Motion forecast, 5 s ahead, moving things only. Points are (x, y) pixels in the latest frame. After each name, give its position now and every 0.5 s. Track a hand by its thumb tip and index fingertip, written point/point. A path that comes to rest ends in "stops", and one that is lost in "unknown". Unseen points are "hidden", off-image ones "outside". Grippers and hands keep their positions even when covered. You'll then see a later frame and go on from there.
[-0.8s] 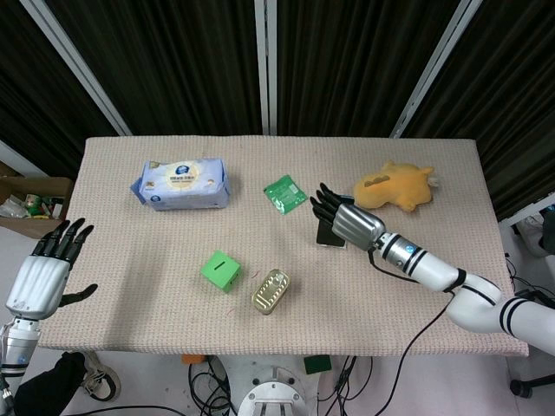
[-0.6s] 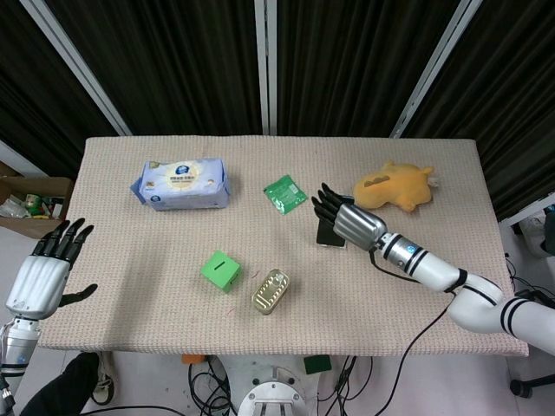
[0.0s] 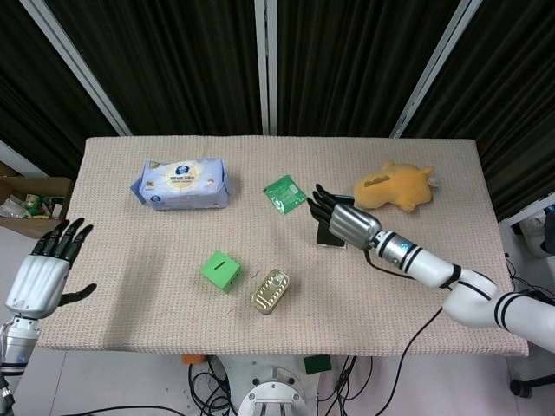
black smartphone: (335, 221) (335, 221) (336, 220) (336, 220) (336, 220) (341, 220) (345, 220) (344, 222) (342, 223) (344, 223) (346, 222)
right robot hand: (337, 201)/(317, 185) (342, 198)/(322, 179) (334, 192)/(318, 180) (329, 188)/(316, 180) (330, 188)/(318, 179) (336, 189)/(324, 179) (339, 188)/(325, 180) (339, 191)/(325, 183) (337, 192)/(323, 184) (332, 191)/(321, 184) (332, 198)/(317, 187)

